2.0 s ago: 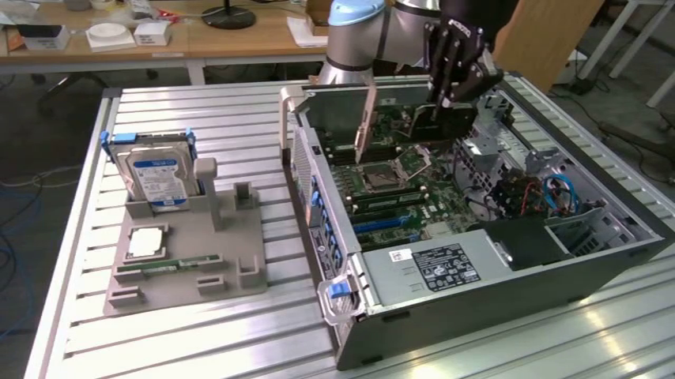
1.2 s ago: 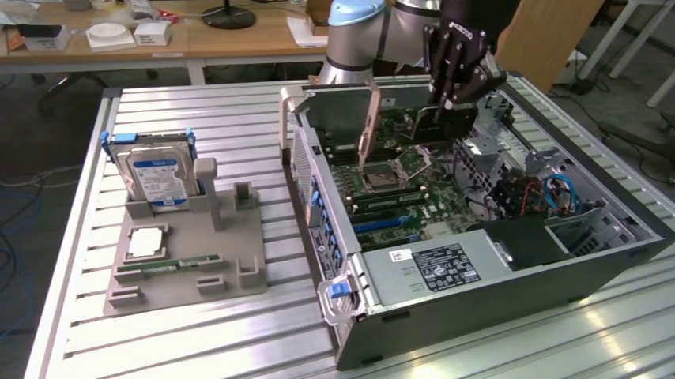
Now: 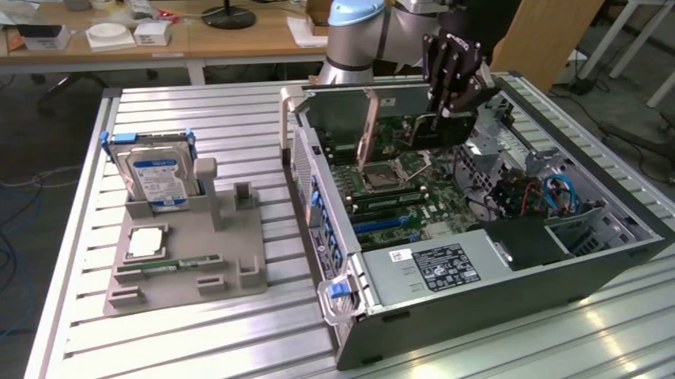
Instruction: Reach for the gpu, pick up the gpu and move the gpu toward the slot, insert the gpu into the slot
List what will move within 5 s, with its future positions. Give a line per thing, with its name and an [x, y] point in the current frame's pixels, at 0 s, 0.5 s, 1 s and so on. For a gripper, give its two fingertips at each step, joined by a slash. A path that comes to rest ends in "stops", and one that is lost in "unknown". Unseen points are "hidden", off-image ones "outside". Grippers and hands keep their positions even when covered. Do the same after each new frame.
graphics card: [416, 133] [414, 137] [413, 141] [411, 145] [409, 148] [407, 154] [405, 159] [404, 163] [401, 167] [398, 170] [395, 174]
gripper: [431, 122]/[437, 129] [430, 126]/[435, 133] [429, 130]/[434, 138] [427, 134]/[432, 142] [425, 137]/[430, 145] [423, 142]/[428, 150] [421, 147]/[426, 155] [420, 152]/[424, 159] [418, 156]/[422, 163] [407, 161]/[411, 169] [406, 164]/[410, 171]

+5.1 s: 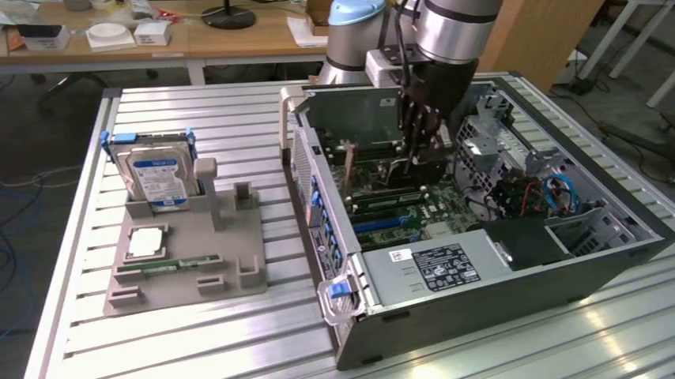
graphics card: [394, 175] [394, 179] [395, 184] [396, 188] [394, 193] [392, 196] [392, 200] [391, 202] stops
gripper: [406, 164]/[410, 172] [405, 169]/[409, 176] [404, 173]/[408, 181] [406, 178]/[410, 186] [405, 183]/[409, 191] [402, 187]/[406, 194] [402, 191]/[406, 199] [400, 194]/[404, 202] [396, 196]/[399, 204] stops

